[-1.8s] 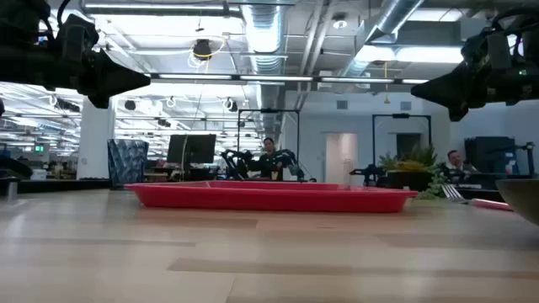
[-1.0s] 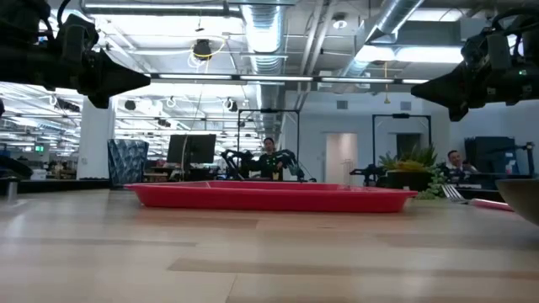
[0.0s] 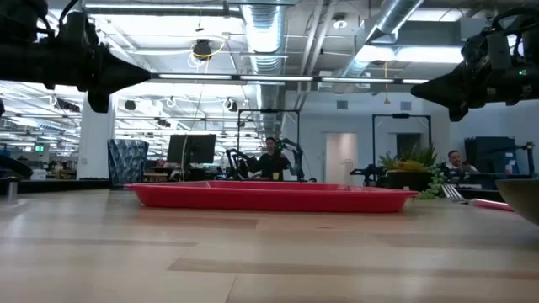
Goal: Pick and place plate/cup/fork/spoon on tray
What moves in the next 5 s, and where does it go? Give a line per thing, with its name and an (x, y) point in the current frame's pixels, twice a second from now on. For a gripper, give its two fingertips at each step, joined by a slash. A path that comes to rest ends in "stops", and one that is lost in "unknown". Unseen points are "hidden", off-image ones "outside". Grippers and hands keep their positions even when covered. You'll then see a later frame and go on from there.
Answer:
red plastic tray: (270, 196) (270, 196) (270, 196) (270, 196) (270, 196) (270, 196) (270, 196) (271, 196) (274, 196) (259, 197) (245, 190)
robot's left gripper: (151, 77)/(151, 77) (153, 65)/(153, 65) (189, 76)/(189, 76) (196, 108)/(199, 105) (151, 135)/(162, 131) (159, 150)/(160, 149) (159, 162)/(175, 156) (166, 189)/(179, 186) (170, 200)/(177, 198) (175, 192)/(178, 192) (178, 174)/(180, 174)

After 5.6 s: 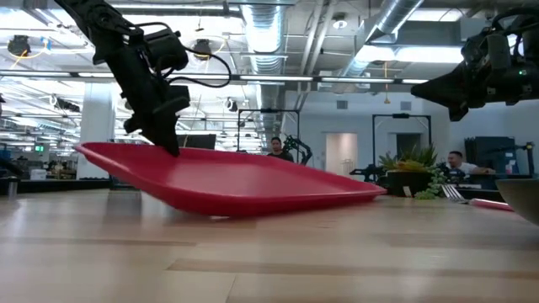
red plastic tray: (229, 180) (231, 173) (254, 178) (272, 188) (271, 192) (269, 193) (266, 194) (264, 195) (274, 198) (279, 199) (281, 199)
robot's left gripper: (175, 156)/(176, 156) (201, 139)/(202, 139) (231, 144)/(231, 144) (250, 167)/(250, 167) (247, 176)/(247, 176) (248, 175)/(248, 176) (244, 178)/(243, 180) (247, 178)/(246, 180) (252, 186)/(251, 188) stops

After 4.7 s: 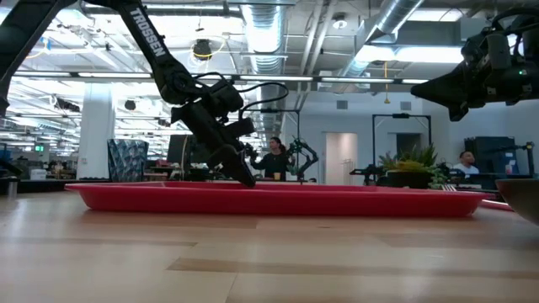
robot's left gripper: (255, 184)/(254, 186) (254, 184)/(254, 185) (259, 173)/(259, 173) (250, 153)/(250, 153) (228, 146)/(228, 146) (236, 131)/(236, 131) (247, 114)/(247, 114) (253, 110)/(253, 109) (235, 133)/(235, 133) (226, 109)/(226, 109) (204, 111)/(204, 111)
robot's right gripper: (413, 93)/(412, 95) (413, 93)/(412, 95) (413, 93)/(412, 95) (413, 93)/(412, 95) (413, 93)/(412, 95) (413, 93)/(412, 95) (413, 93)/(412, 95) (413, 93)/(412, 95) (413, 93)/(412, 95) (413, 93)/(412, 95) (412, 69)/(412, 72)

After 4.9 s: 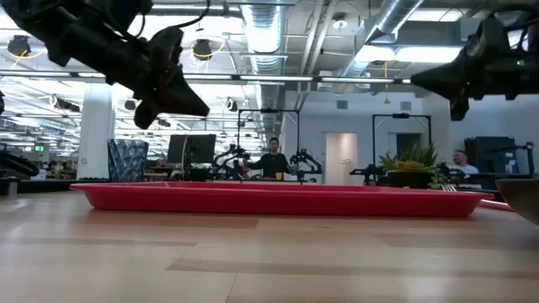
red plastic tray: (281, 199) (281, 199) (281, 199) (281, 199) (280, 199) (278, 200) (276, 200) (279, 200) (286, 200) (298, 200) (298, 200)
robot's left gripper: (208, 113)/(208, 113) (184, 112)/(184, 112) (184, 110)/(184, 110) (184, 111)/(184, 111) (182, 114)/(182, 114) stops
robot's right gripper: (411, 79)/(411, 81) (412, 119)/(413, 119) (413, 161)/(422, 170) (414, 177)/(423, 186) (412, 192)/(422, 198) (420, 196)/(426, 201) (428, 201)/(435, 205) (431, 202)/(441, 207) (423, 195)/(443, 206) (424, 177)/(441, 185) (436, 168)/(439, 169)

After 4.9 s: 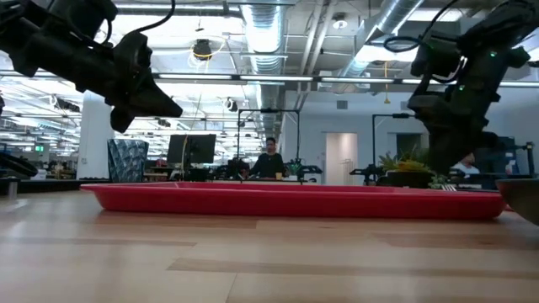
fork with red handle: (481, 201) (481, 201) (481, 201) (481, 201) (480, 201) (479, 200) (471, 195) (445, 188) (419, 181) (418, 195) (418, 195)
robot's right gripper: (432, 167)/(438, 170) (417, 159)/(418, 160) (421, 160)/(422, 160) (475, 181)/(486, 181) (458, 198)/(476, 198) (464, 201)/(470, 201) (463, 192)/(466, 193) (420, 148)/(423, 149) (405, 180)/(408, 180) (405, 193)/(408, 193) (406, 193)/(411, 193)

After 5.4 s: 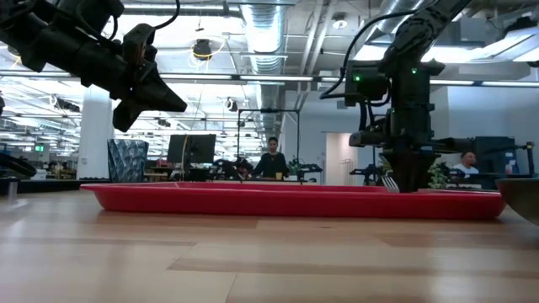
blue patterned cup: (128, 164) (128, 164) (128, 164) (128, 164) (128, 164) (128, 164) (128, 164) (128, 162) (145, 142) (178, 129) (191, 148)
robot's left gripper: (186, 108)/(186, 108) (186, 108)/(186, 108) (186, 108)/(186, 108) (188, 99)/(188, 99) (172, 95)/(172, 95) (137, 121)/(137, 121) (137, 133)/(140, 133) (138, 149)/(141, 150) (141, 120)/(141, 120) (183, 108)/(183, 108) (206, 137)/(206, 137)
robot's right gripper: (406, 193)/(412, 193) (406, 193)/(413, 194) (404, 193)/(414, 194) (398, 177)/(410, 178) (318, 116)/(318, 117) (271, 85)/(271, 85) (273, 42)/(273, 42) (279, 47)/(279, 48) (295, 57)/(295, 58) (320, 66)/(320, 67) (324, 46)/(324, 46)

